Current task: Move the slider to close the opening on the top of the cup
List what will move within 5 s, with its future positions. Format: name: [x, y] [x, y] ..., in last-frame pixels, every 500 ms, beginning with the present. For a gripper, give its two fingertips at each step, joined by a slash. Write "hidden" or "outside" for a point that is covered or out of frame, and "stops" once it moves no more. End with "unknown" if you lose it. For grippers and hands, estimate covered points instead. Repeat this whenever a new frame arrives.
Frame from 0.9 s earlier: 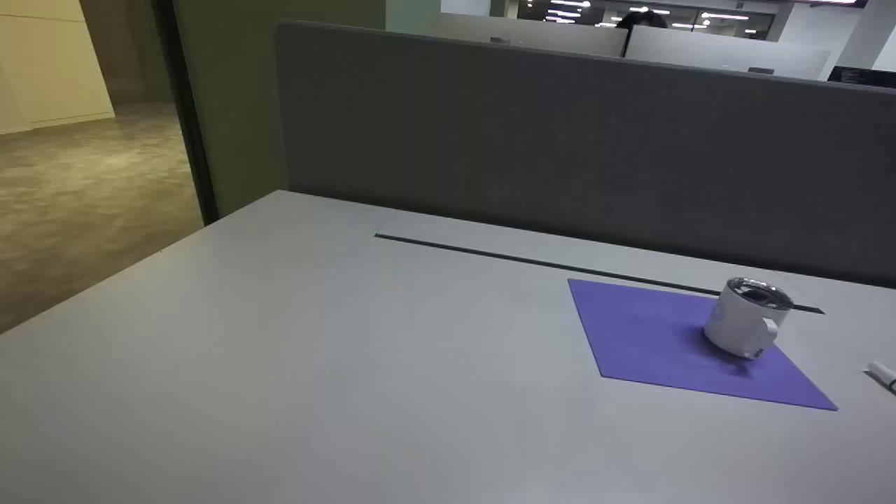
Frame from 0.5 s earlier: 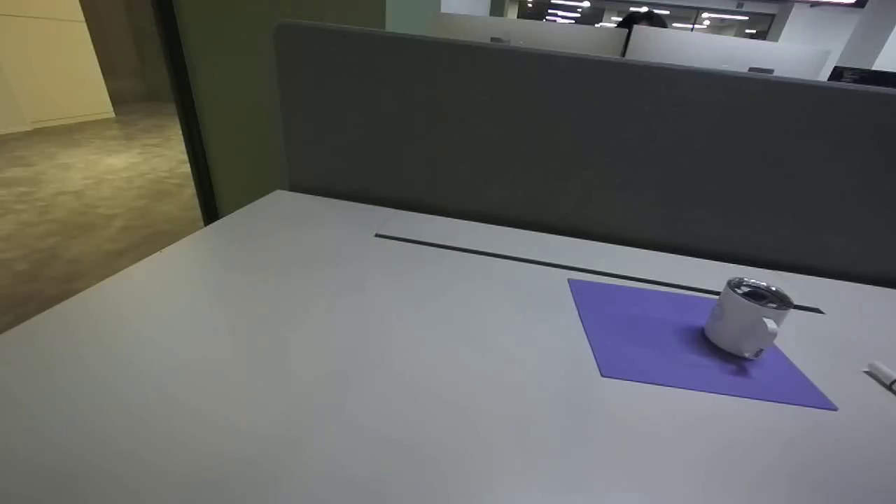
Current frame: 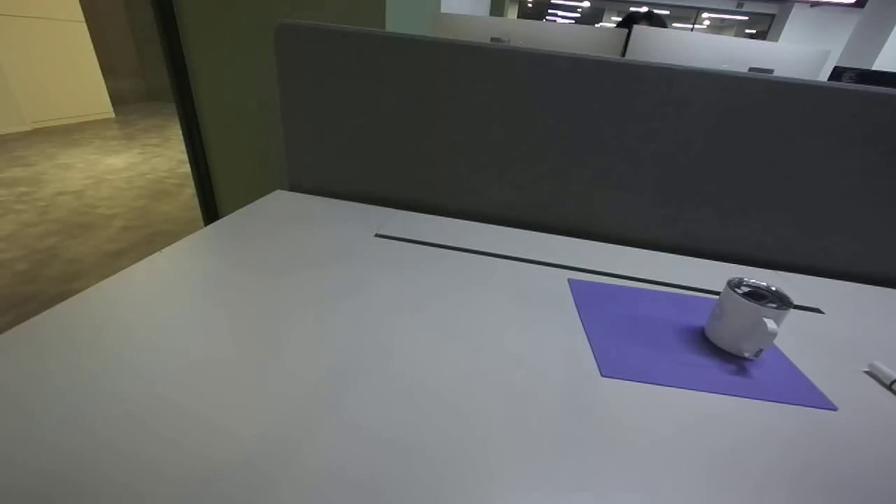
black robot gripper: outside outside [825, 277]/[860, 272] [803, 258]/[810, 258] [802, 252]/[809, 252] [799, 247]/[806, 247] [790, 266]/[796, 266] [776, 277]/[782, 277] [765, 285]/[771, 285] [755, 294]/[761, 294] [751, 295]/[757, 295]

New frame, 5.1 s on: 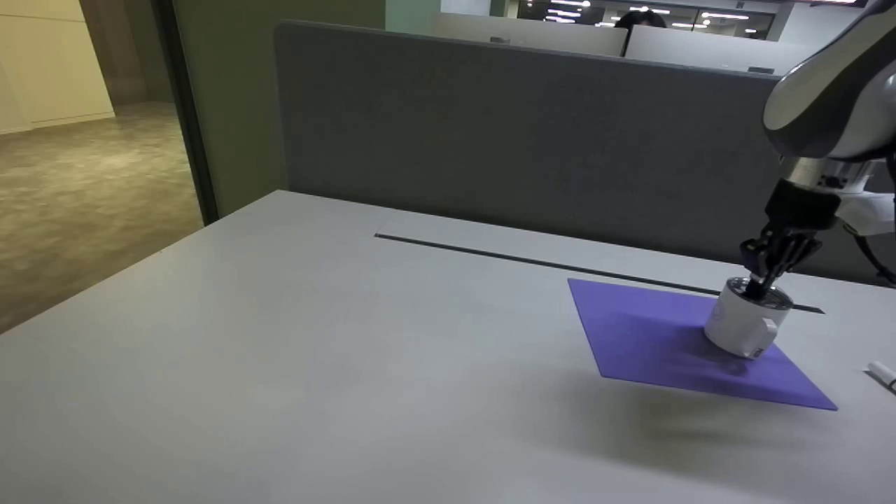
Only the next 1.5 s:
black robot gripper: [750, 295]/[756, 295] [762, 276]/[769, 276] [793, 227]/[814, 228] [812, 214]/[854, 217]

